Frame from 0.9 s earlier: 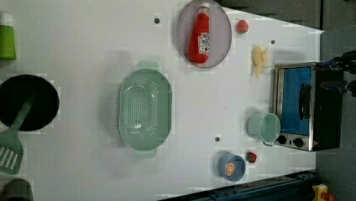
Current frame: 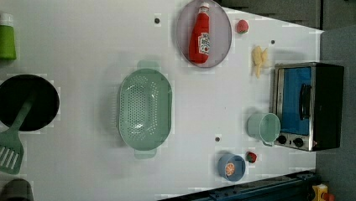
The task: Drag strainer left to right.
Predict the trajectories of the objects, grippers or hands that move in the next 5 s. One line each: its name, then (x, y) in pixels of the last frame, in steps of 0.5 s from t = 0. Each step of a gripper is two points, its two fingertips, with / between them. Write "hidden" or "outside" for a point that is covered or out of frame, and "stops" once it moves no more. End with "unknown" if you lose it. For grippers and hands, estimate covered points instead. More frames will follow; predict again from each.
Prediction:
green oval strainer: (145, 109) (145, 109) (145, 109) (145, 109) (145, 109) (148, 110) (153, 108) (167, 107) (190, 108) (207, 106) (226, 103)
black two-finger gripper: outside outside (166, 114)/(179, 143) (148, 105)/(156, 134) (146, 100)/(151, 125) (151, 96)/(154, 122) (160, 95)/(162, 121) (172, 95)/(173, 120) (192, 97)/(194, 121) (210, 95)/(211, 118) (230, 91)/(230, 115)

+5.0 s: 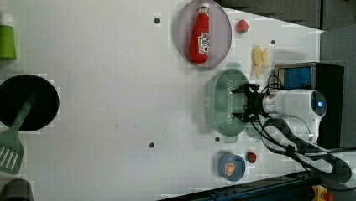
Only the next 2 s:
green oval strainer: (228, 103) (237, 105) (243, 106) stops
black two-finger gripper: (232, 91)/(233, 114) (239, 92)/(241, 114) (244, 94)/(249, 117) (265, 100)/(276, 124) (312, 99)/(322, 126)

